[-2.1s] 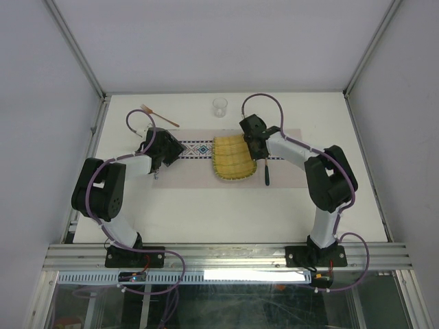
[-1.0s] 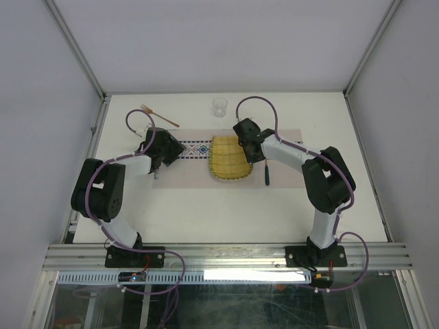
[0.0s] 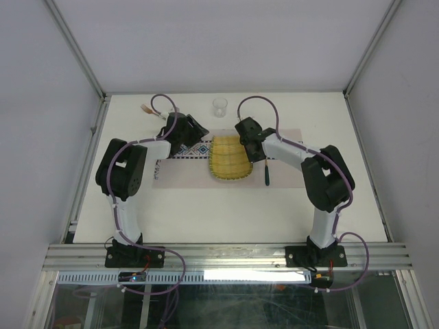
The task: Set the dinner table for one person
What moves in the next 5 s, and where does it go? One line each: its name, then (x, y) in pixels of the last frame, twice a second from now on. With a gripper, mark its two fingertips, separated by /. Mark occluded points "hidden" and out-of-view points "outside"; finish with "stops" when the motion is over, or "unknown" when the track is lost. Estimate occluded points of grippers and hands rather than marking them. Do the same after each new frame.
robot's left gripper: (200, 139)/(208, 132) (206, 136)/(214, 129) (212, 138)/(219, 132) (214, 136)/(221, 130) (214, 135)/(222, 129) (209, 138)/(218, 131) (171, 126)/(184, 116) (155, 108)/(169, 95) (150, 117)/(164, 105) (149, 112)/(161, 101) (149, 122)/(161, 111)
robot's right gripper: (258, 159)/(258, 159) (257, 159)/(257, 159) (255, 161)/(255, 161) (255, 162)/(255, 162) (255, 163)/(255, 163) (258, 163)/(258, 163) (267, 149)/(272, 147) (270, 136)/(284, 133) (272, 136)/(287, 133) (271, 137)/(285, 134) (269, 139)/(284, 136)

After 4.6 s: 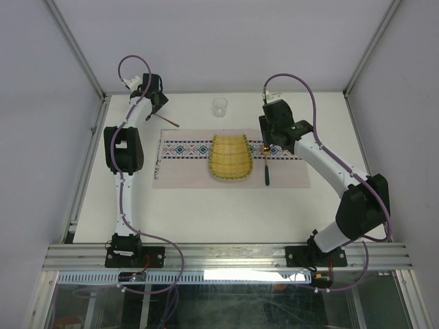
copper fork: (160, 116) (160, 116) (159, 116) (156, 119) (154, 121) stops
robot's left gripper: (149, 115)/(161, 104) (148, 122)/(160, 111) (145, 125)/(157, 115) (140, 126)/(153, 117) (135, 129)/(149, 120) (142, 128)/(154, 117) (148, 124)/(155, 115) (147, 125)/(152, 119) (147, 125)/(149, 122) stops

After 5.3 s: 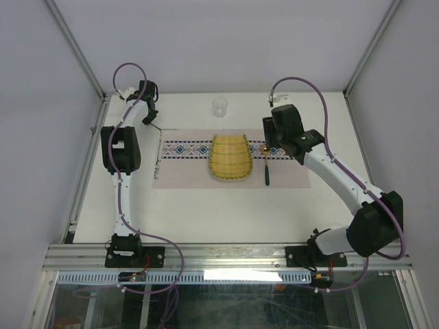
robot's left gripper: (149, 123)/(150, 122) (149, 119)/(150, 118) (145, 103)/(146, 102) (148, 107)/(151, 105) (149, 116)/(155, 111) (150, 119)/(155, 114) (147, 120)/(153, 116) (147, 120)/(150, 117) (145, 120)/(147, 119) stops

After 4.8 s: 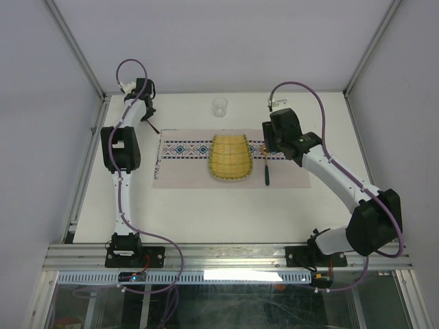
copper fork: (146, 119) (147, 117) (158, 115) (168, 122) (176, 134) (185, 152) (189, 154) (192, 155) (194, 155) stops
robot's left gripper: (145, 119)/(146, 118) (146, 116)/(147, 116) (156, 111)/(156, 111) (167, 125)/(168, 125) (175, 131)/(176, 131) (185, 151)/(186, 151) (191, 150)/(192, 150) (192, 150)/(192, 150) (193, 153)/(194, 153) stops

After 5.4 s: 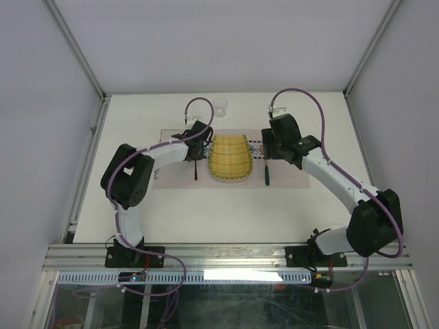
robot's left gripper: (195, 156)/(196, 156) (188, 158)/(198, 157) (167, 130)/(192, 125) (151, 135)/(176, 126) (150, 141)/(175, 132) (152, 147)/(176, 137) (152, 150)/(176, 140) stops
robot's right gripper: (268, 152)/(282, 150) (267, 152)/(282, 150) (265, 140)/(280, 138) (249, 104)/(265, 101) (240, 104)/(256, 100) (233, 93)/(248, 89) (220, 103)/(234, 99) (216, 96)/(230, 92) (217, 100)/(231, 95) (221, 99)/(235, 94) (224, 102)/(234, 98)

